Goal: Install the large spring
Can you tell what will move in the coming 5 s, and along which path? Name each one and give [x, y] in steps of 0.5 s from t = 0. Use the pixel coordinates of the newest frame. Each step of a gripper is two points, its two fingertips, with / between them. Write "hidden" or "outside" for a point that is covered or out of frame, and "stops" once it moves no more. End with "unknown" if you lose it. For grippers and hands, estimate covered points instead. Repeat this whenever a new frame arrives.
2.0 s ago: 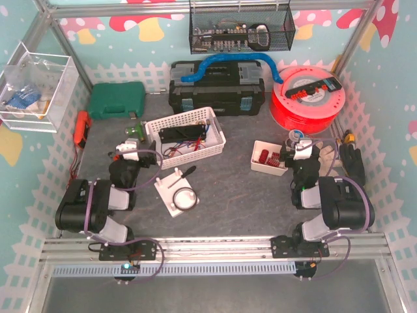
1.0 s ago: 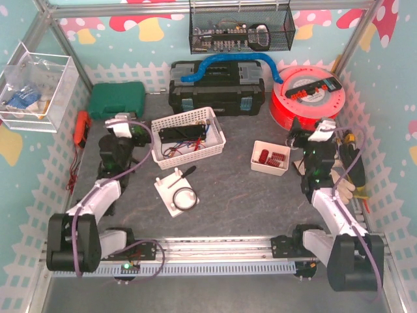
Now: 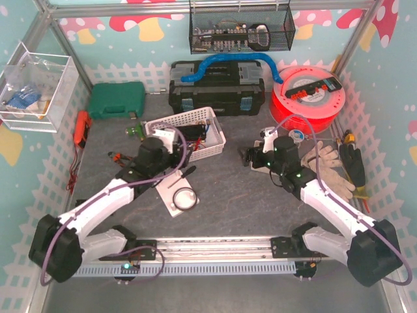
black-handled screwdriver: [183, 176] hidden hidden [183, 176] [183, 176] hidden hidden [136, 160] [147, 150] hidden hidden
robot's left gripper: [178, 146]/[192, 149] [196, 161]/[204, 168] [192, 167]/[199, 173] [190, 166]/[197, 172] [189, 167]/[195, 172] [194, 158]/[199, 162] [155, 131]/[161, 131] [127, 143]/[132, 141] [128, 146]/[139, 141] [164, 145]/[175, 144] [188, 177]/[196, 179]
robot's right gripper: [239, 148]/[260, 144] [252, 147]/[275, 146] [255, 146]/[278, 145] stops

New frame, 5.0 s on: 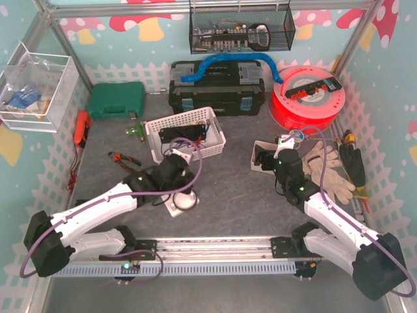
robot's left gripper: [188, 176]/[195, 178] [193, 200]/[202, 203] [189, 203]/[197, 206] [188, 205]/[195, 207] [191, 206]/[195, 208] [198, 202]/[200, 202] [203, 171]/[205, 171] [125, 139]/[127, 138] [134, 143]/[140, 138] [133, 136]/[152, 126] [154, 137]/[175, 135]
robot's right gripper: [256, 146]/[280, 146] [257, 146]/[280, 147] [257, 146]/[281, 147] [257, 146]/[281, 147] [257, 146]/[281, 147] [257, 146]/[281, 146] [257, 146]/[281, 146] [257, 146]/[281, 146] [256, 148]/[280, 148] [253, 144]/[276, 145] [265, 151]/[278, 152]

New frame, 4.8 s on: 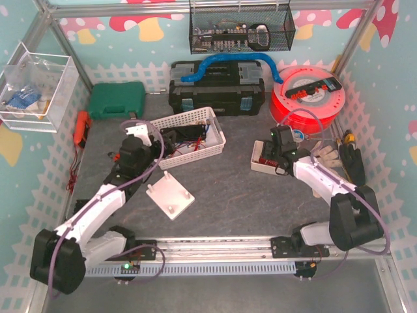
large red spring: [263, 156] hidden hidden hidden [251, 135] [234, 151] [221, 159] [216, 162] [209, 159] hidden hidden
robot's left gripper: [153, 136]/[174, 133] [161, 140]/[182, 140] [161, 142]/[183, 142] [155, 143]/[177, 141] [155, 144]/[176, 143] [187, 149]/[196, 150] [207, 161]/[216, 164] [212, 161]/[219, 164] [212, 162]/[217, 163] [173, 150]/[179, 150] [159, 162]/[166, 161]
robot's right gripper: [265, 147]/[281, 149] [263, 156]/[274, 156] [260, 152]/[270, 153] [263, 146]/[269, 147] [260, 139]/[266, 139] [231, 151]/[237, 147] [214, 164]/[219, 158] [213, 165]/[217, 158] [211, 166]/[217, 159] [222, 152]/[246, 137] [234, 149]/[260, 140]

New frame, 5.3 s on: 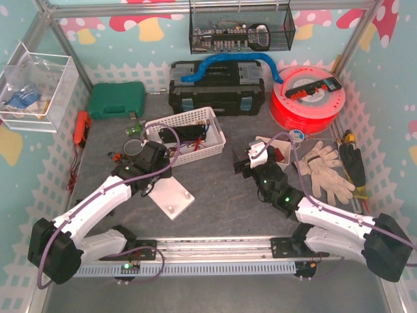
robot's left gripper: [160, 165]/[167, 164] [161, 166]/[169, 165] [162, 167]/[169, 167] [162, 170]/[169, 170] [160, 169]/[175, 168] [157, 148]/[179, 149] [155, 153]/[175, 149] [157, 166]/[175, 157] [159, 157]/[178, 150] [158, 157]/[178, 152] [155, 157]/[175, 151]
robot's right gripper: [234, 150]/[259, 141] [234, 151]/[259, 142] [234, 151]/[259, 142] [235, 151]/[260, 142] [236, 151]/[260, 143] [241, 144]/[266, 143] [262, 150]/[280, 152] [273, 147]/[283, 148] [276, 154]/[284, 153] [273, 154]/[282, 153] [273, 152]/[279, 151]

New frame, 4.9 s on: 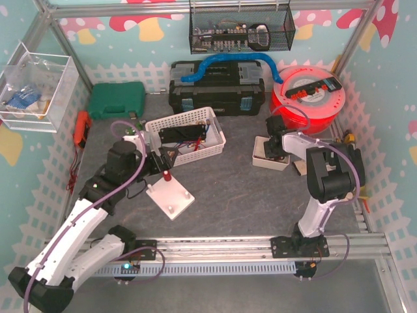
large red spring: hidden hidden [241, 138] [209, 150] [194, 147] [192, 147] hidden hidden hidden [169, 155] hidden
robot's left gripper: [157, 157]/[177, 151] [152, 156]/[172, 149] [168, 155]/[181, 152] [183, 140]/[193, 138] [191, 147]/[198, 145] [193, 147]/[199, 146] [193, 149]/[198, 148] [194, 158]/[200, 156] [192, 158]/[197, 157] [156, 161]/[163, 158] [143, 179]/[150, 174]
robot's right gripper: [273, 153]/[279, 152] [271, 138]/[278, 136] [236, 140]/[242, 137] [205, 153]/[210, 147] [191, 150]/[196, 143] [192, 150]/[196, 144] [192, 152]/[196, 145] [191, 158]/[194, 151] [187, 166]/[195, 148] [200, 165]/[218, 144] [211, 158]/[231, 141]

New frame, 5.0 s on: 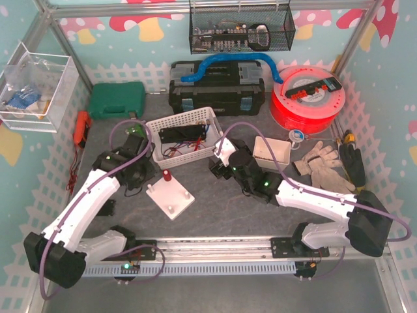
robot's left gripper: [143, 179]/[150, 174] [142, 185]/[149, 180] [143, 183]/[150, 178] [143, 185]/[150, 181] [144, 186]/[151, 181] [145, 186]/[152, 182] [144, 188]/[155, 181] [141, 168]/[158, 158] [138, 161]/[159, 150] [143, 157]/[164, 148] [145, 154]/[166, 145]
robot's right gripper: [210, 158]/[231, 141] [213, 158]/[234, 142] [214, 158]/[235, 142] [215, 158]/[236, 142] [215, 158]/[236, 143] [220, 152]/[244, 140] [231, 145]/[256, 137] [255, 142]/[275, 141] [264, 143]/[275, 145] [265, 147]/[277, 142] [264, 157]/[272, 151]

